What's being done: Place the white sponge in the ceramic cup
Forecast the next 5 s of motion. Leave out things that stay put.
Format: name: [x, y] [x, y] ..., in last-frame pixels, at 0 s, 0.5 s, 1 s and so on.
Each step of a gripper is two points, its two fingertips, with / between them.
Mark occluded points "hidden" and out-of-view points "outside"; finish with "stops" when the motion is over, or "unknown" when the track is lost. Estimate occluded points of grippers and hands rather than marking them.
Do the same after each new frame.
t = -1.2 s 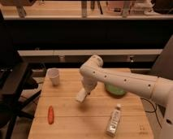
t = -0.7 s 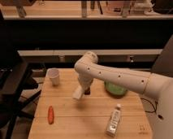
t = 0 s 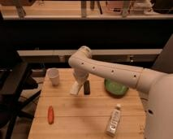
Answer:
white sponge: [76, 88] [74, 86] [72, 83] [68, 81] [64, 80] [60, 80] [56, 79] [55, 79] [54, 80] stops
robot's right gripper: [81, 84]/[79, 84] [78, 82]/[77, 81] [77, 79]/[75, 78] [74, 77]/[73, 76] [69, 75]/[68, 75] [61, 74]/[60, 74] [60, 74]/[59, 74] [59, 75]/[58, 74] [59, 75]/[56, 75] [59, 76]/[55, 75] [58, 76]/[54, 75]

